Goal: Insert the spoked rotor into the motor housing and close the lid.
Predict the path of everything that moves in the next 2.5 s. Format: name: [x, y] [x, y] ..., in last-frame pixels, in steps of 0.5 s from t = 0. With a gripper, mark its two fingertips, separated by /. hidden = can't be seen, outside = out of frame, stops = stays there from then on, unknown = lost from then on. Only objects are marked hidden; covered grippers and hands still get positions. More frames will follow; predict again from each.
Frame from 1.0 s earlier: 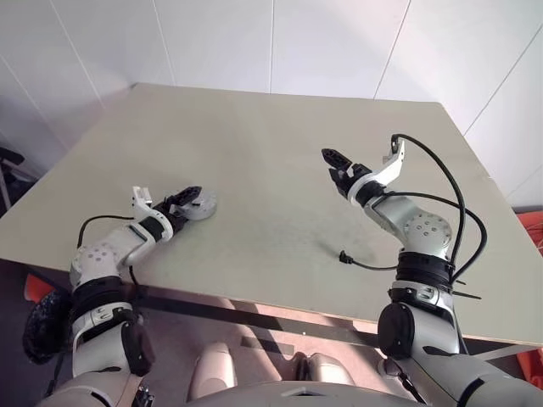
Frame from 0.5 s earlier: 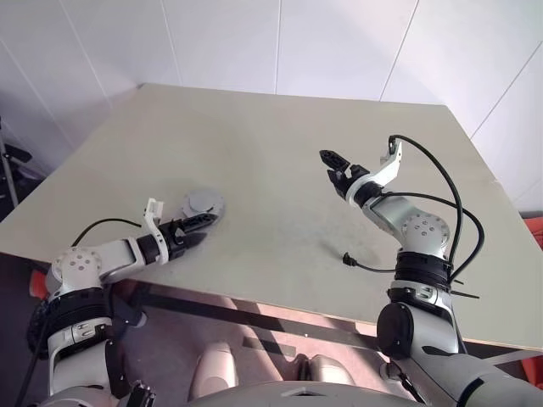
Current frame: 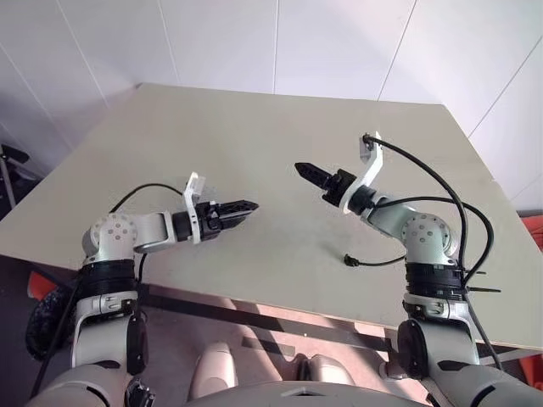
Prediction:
left gripper: [259, 205]/[248, 215] [260, 204]/[240, 196] [256, 197]/[233, 188] [251, 198]/[227, 189] [235, 182]/[204, 170] [225, 166]/[192, 152]
right gripper: [294, 165]/[302, 174] [300, 206]/[318, 194] [301, 194]/[322, 183] [308, 190]/[330, 179] [325, 179]/[352, 169] [332, 172]/[363, 163]

